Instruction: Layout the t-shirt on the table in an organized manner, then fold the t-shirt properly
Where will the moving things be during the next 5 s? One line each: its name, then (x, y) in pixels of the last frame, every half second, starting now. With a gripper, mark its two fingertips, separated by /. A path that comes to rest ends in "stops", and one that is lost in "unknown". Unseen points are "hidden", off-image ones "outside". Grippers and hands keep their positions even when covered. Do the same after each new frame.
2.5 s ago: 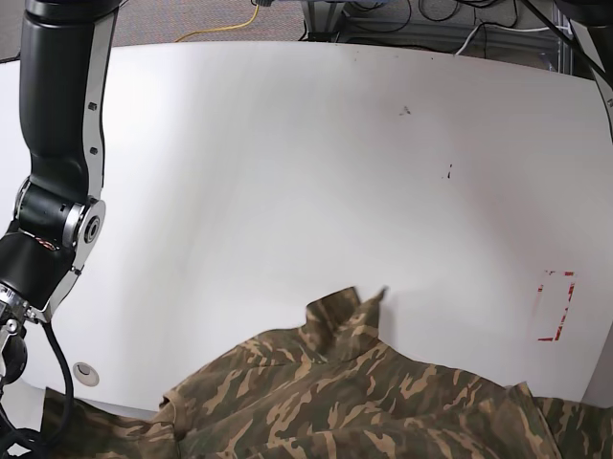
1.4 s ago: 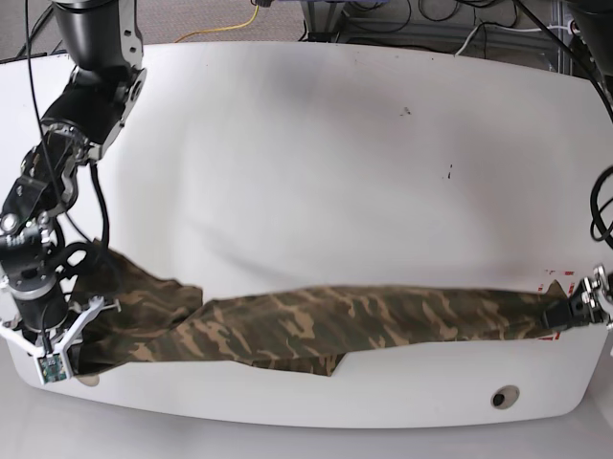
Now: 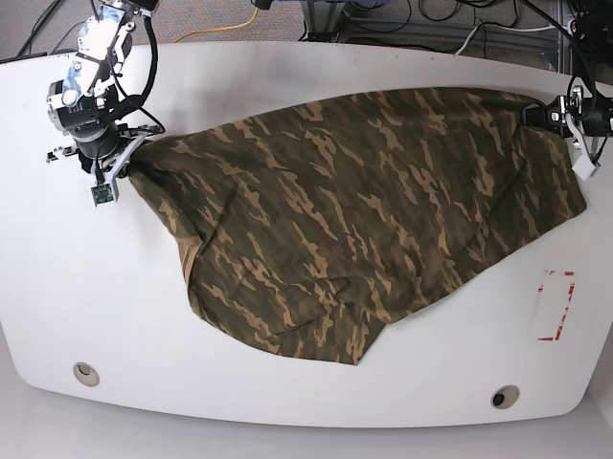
camouflage t-shirt: (350, 210) (350, 204) (347, 203) (342, 203) (343, 203) (343, 203) (343, 203) (337, 206) (305, 224) (290, 227) (288, 225)
robot's left gripper: (525, 130)/(524, 130) (529, 128)/(519, 128) (541, 138)/(530, 137) (542, 133)/(530, 132) (554, 159)/(542, 158) (556, 201)/(545, 200) (516, 176)/(516, 176) (485, 175)/(485, 175) (445, 226)/(445, 226) (408, 240)/(408, 240) (469, 249)/(469, 249)
robot's right gripper: (120, 176)/(115, 177) (127, 174)/(71, 180) (108, 202)/(51, 208) (90, 187)/(34, 184) (100, 197)/(43, 205) (177, 212)/(120, 231) (209, 214)/(209, 214) (238, 206)/(236, 207) (206, 192)/(204, 192) (186, 176)/(185, 176) (190, 181)/(188, 182)

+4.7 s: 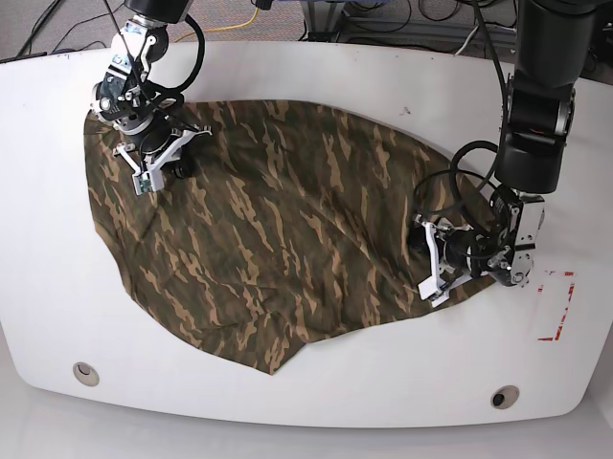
camouflage t-shirt: (285, 228) (290, 224) (291, 224) (291, 224) (291, 224) (291, 224) (291, 224) (296, 221) (289, 221) (276, 223) (268, 223)
robot's left gripper: (413, 241)/(413, 241) (500, 267)/(500, 267) (509, 189)/(509, 189) (501, 157)/(494, 153) (518, 144)/(488, 142) (487, 157)/(462, 159) (450, 171)/(433, 171) (443, 161)/(443, 161) (439, 235)/(436, 234) (357, 268)/(352, 269) (350, 282)/(344, 282)
robot's right gripper: (185, 176)/(184, 176) (200, 190)/(199, 191) (228, 199)/(226, 199) (228, 193)/(226, 194) (227, 190)/(226, 191) stops

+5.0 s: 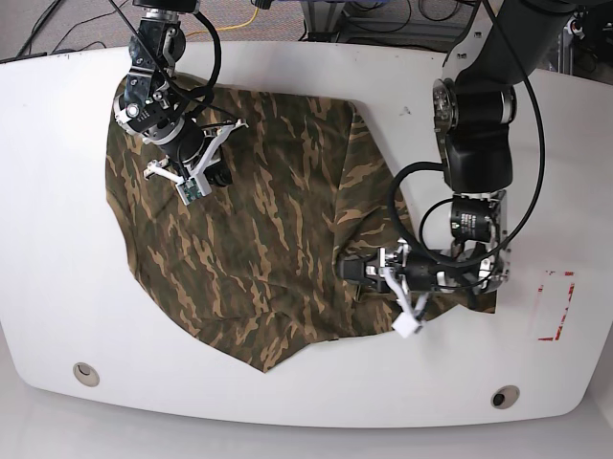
robot's left gripper: (350, 282)/(344, 282) (402, 286)/(397, 285) (412, 232)/(390, 231) (398, 225)/(375, 225) (402, 224)/(377, 224) (422, 233)/(397, 234) (424, 225)/(399, 230) (431, 224)/(406, 233) (442, 250)/(417, 261) (437, 252)/(412, 263) (410, 253)/(398, 258)

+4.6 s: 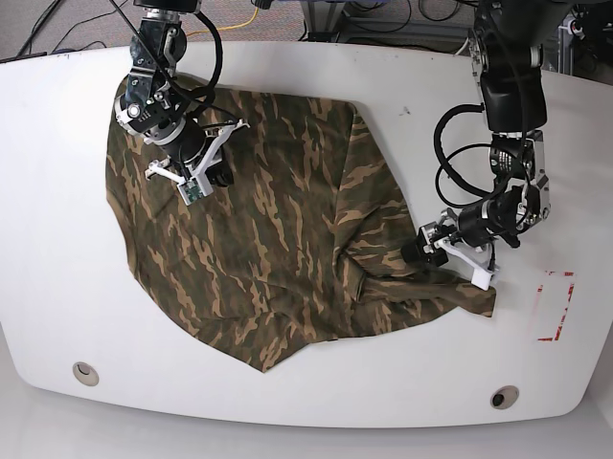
camouflage t-shirt: (268, 223) (269, 223) (270, 223) (273, 222) (280, 216) (284, 212) (284, 215) (284, 218) (280, 222) (275, 226) (274, 227)
robot's left gripper: (433, 252)/(408, 264) (411, 253)/(401, 258) (406, 265)/(405, 266) (401, 277)/(400, 277) (424, 245)/(423, 245) (421, 231)/(420, 231) (419, 225)/(418, 225) (429, 205)/(428, 205) (454, 175)/(453, 175) (482, 139)/(481, 139) (486, 160)/(486, 160)
robot's right gripper: (228, 186)/(227, 187) (229, 186)/(227, 187) (229, 186)/(227, 187) (228, 186)/(227, 187) (227, 191)/(225, 192) (297, 221)/(296, 222) (311, 224)/(310, 225) (289, 237)/(288, 237) (272, 245)/(270, 245) (267, 248)/(266, 248) (267, 247)/(266, 248)

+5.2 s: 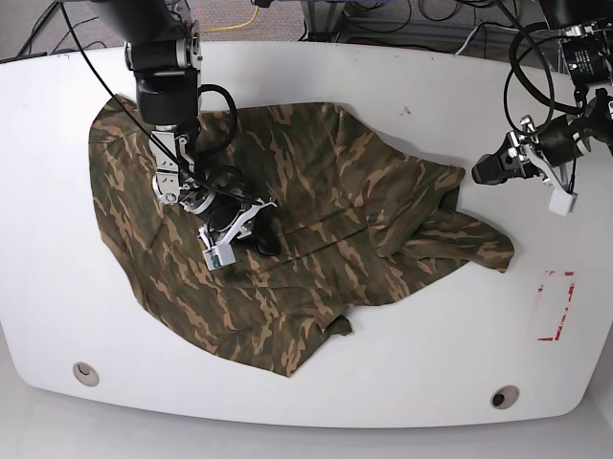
camouflage t-shirt: (274, 227) (274, 227) (274, 227) (274, 227) (274, 227) (275, 225) (283, 222) (294, 218) (305, 214) stops
robot's left gripper: (486, 184)/(480, 186) (476, 179)/(463, 190) (465, 185)/(457, 205) (441, 201)/(431, 222) (433, 210)/(432, 211) (439, 198)/(438, 199) (469, 160)/(468, 161) (510, 117)/(508, 118) (516, 87)/(514, 87) (544, 77)/(531, 83) (551, 185)/(537, 191)
robot's right gripper: (267, 247)/(266, 248) (266, 248)/(265, 248) (266, 246)/(265, 246) (268, 245)/(266, 246) (268, 245)/(266, 246) (267, 245)/(266, 245) (267, 246)/(266, 247) (268, 246)/(266, 247) (268, 246)/(267, 247) (268, 247)/(267, 248) (276, 238)/(253, 249)

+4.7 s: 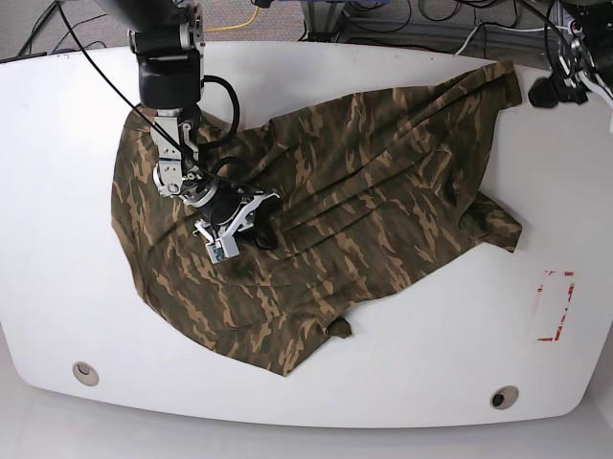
robot's left gripper: (554, 117)/(539, 122) (545, 213)/(531, 222) (501, 250)/(488, 262) (462, 266)/(447, 277) (464, 245)/(449, 256) (479, 224)/(462, 232) (480, 214)/(463, 222) (485, 212)/(468, 220) (491, 207)/(473, 214) (525, 189)/(510, 194) (534, 146)/(520, 150)
robot's right gripper: (267, 245)/(266, 246) (280, 242)/(246, 260) (250, 302)/(212, 315) (239, 323)/(205, 325) (175, 298)/(141, 297) (114, 265)/(79, 264) (109, 219)/(74, 217) (118, 172)/(83, 168) (146, 161)/(110, 158) (132, 161)/(131, 161) (141, 164)/(140, 164)

